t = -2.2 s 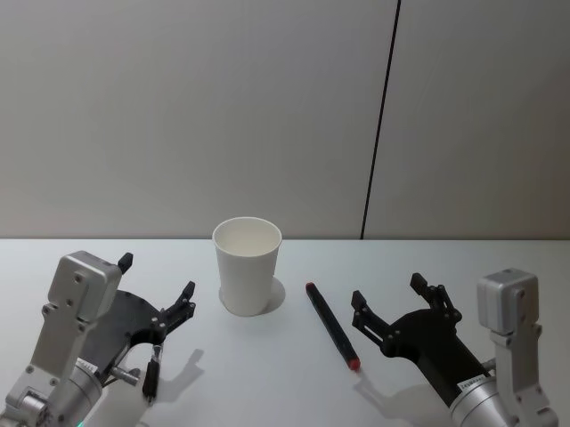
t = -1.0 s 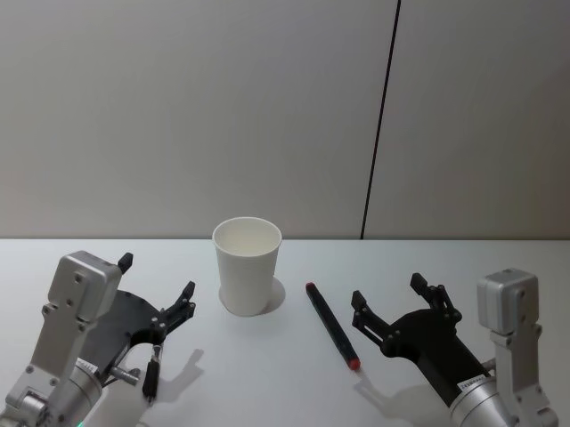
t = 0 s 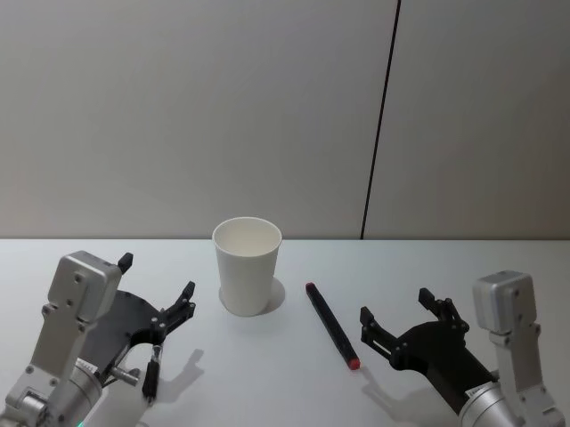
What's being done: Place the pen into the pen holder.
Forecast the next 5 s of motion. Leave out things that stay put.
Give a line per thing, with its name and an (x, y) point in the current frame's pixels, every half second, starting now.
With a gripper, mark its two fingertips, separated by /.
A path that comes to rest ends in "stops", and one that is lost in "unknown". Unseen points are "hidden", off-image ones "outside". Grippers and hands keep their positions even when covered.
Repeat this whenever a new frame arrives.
robot's right gripper: (366, 309)/(423, 290) (352, 312)/(408, 290) (329, 307)/(382, 289) (312, 302)/(365, 289) (304, 307)/(357, 294) (307, 314)/(361, 302) (307, 321)/(360, 311) (307, 323)/(359, 313) (310, 324)/(357, 315) (311, 323)/(353, 314) (313, 322)/(350, 314)

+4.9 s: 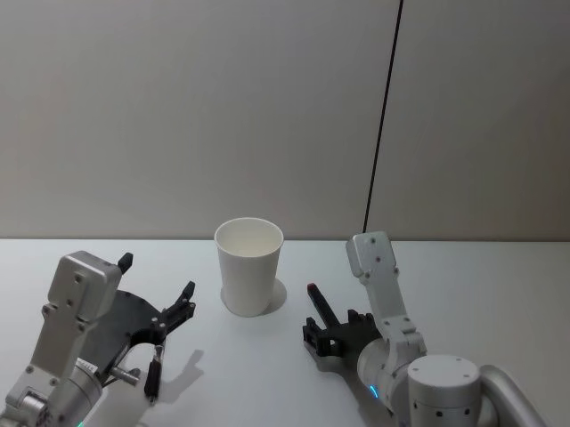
black marker with red ends: (332, 326) (332, 326) (332, 326) (332, 326) (333, 327) (334, 326) (335, 325) (340, 304) (352, 254) (372, 190) (361, 156)
robot's right gripper: (312, 322)/(350, 314) (316, 322)/(349, 315) (319, 322)/(348, 317) (323, 323)/(346, 318) (324, 322)/(342, 319) (326, 321)/(339, 319) (327, 321)/(338, 318) (330, 302)/(341, 301) (345, 247)/(356, 248) (371, 179)/(381, 180) (363, 141)/(371, 142)

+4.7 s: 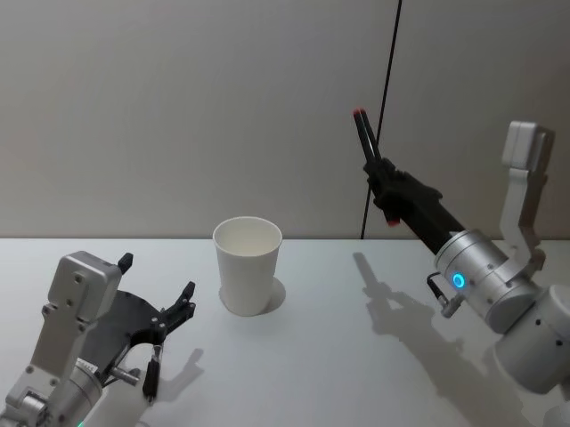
black marker with red ends: (376, 167) (352, 149) (322, 158) (291, 168) (261, 178) (253, 185) (245, 192) (238, 196) (235, 194) (244, 226) (251, 248)
robot's right gripper: (374, 157)/(383, 158) (348, 141)/(356, 141) (313, 148)/(321, 147) (285, 158)/(295, 157) (257, 172)/(267, 170) (243, 183)/(254, 180) (240, 187)/(250, 185) (233, 189)/(244, 186) (230, 187)/(241, 184) (222, 185)/(245, 179) (210, 188)/(257, 176)

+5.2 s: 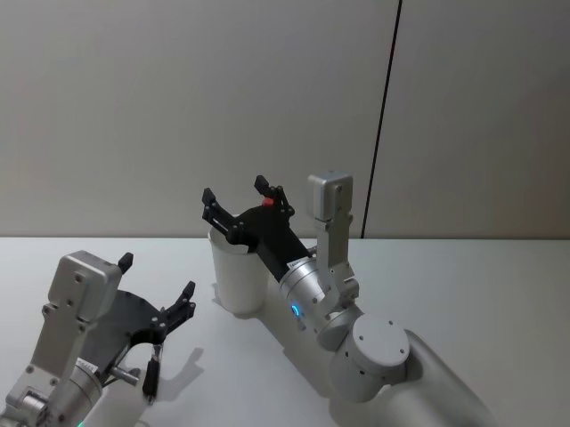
robot's left gripper: (128, 254)/(187, 283) (128, 254)/(187, 283) (128, 254)/(187, 283) (128, 254)/(187, 283) (128, 254)/(187, 283) (128, 254)/(187, 283) (128, 254)/(187, 283) (128, 255)/(187, 284) (131, 277)/(190, 303) (134, 307)/(192, 330) (135, 335)/(194, 355)
robot's right gripper: (208, 189)/(259, 176) (238, 182)/(290, 172) (278, 182)/(331, 177) (297, 202)/(350, 195) (328, 239)/(382, 228) (350, 275)/(407, 260) (358, 293)/(416, 275) stops

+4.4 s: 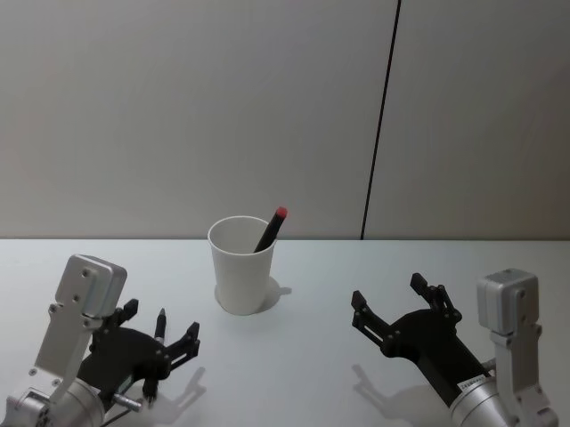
robot's left gripper: (134, 302)/(192, 326) (135, 331)/(194, 351) (133, 347)/(193, 363) (128, 355)/(190, 366) (126, 360)/(187, 368) (128, 361)/(183, 368) (133, 362)/(177, 367) (136, 362)/(175, 367) (140, 362)/(172, 366) (143, 362)/(169, 365) (146, 362)/(166, 365)

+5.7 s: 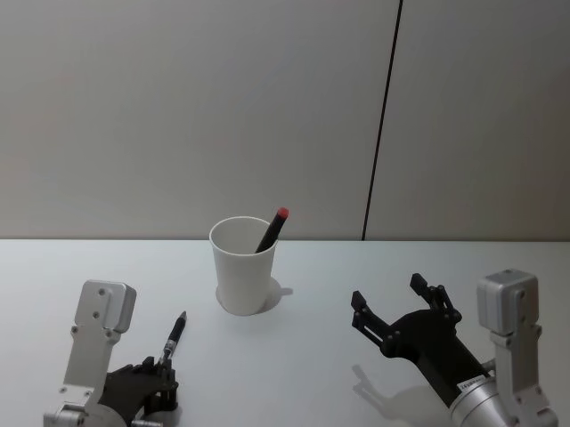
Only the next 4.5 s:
black and silver ballpoint pen: (166, 357) (166, 356) (165, 344) (160, 309) (176, 280) (193, 250) (244, 258) (304, 281) (342, 298) (355, 303)
robot's left gripper: (150, 364)/(163, 366) (150, 364)/(162, 365) (150, 351)/(162, 352) (139, 318)/(152, 318) (137, 277)/(149, 278) (166, 258)/(178, 261) (226, 269)/(236, 274) (288, 290)/(297, 298) (326, 301)/(334, 309) (338, 304)/(345, 313)
robot's right gripper: (358, 293)/(416, 275) (358, 293)/(416, 275) (358, 293)/(416, 275) (358, 293)/(416, 275) (358, 293)/(416, 275) (358, 293)/(416, 275) (358, 293)/(416, 275) (358, 293)/(416, 275) (358, 294)/(415, 275) (374, 309)/(429, 289)

